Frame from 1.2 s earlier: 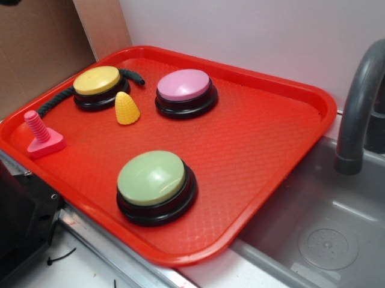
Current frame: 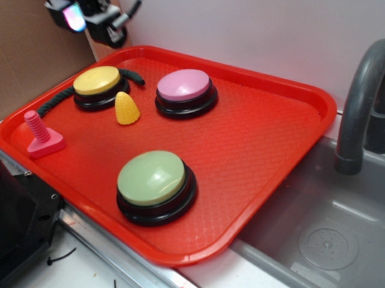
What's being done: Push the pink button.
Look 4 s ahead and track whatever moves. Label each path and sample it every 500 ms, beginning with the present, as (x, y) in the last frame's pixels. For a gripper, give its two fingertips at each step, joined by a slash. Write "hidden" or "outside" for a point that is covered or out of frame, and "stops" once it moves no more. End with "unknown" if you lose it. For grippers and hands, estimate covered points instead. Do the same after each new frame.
robot's right gripper: (85, 33)/(117, 44) (118, 55)/(145, 69) (125, 58)/(154, 72) (164, 73)/(192, 88) (177, 76)/(204, 92) (165, 74)/(193, 91) (150, 56)/(180, 72) (141, 43)/(172, 58) (129, 36)/(161, 51)

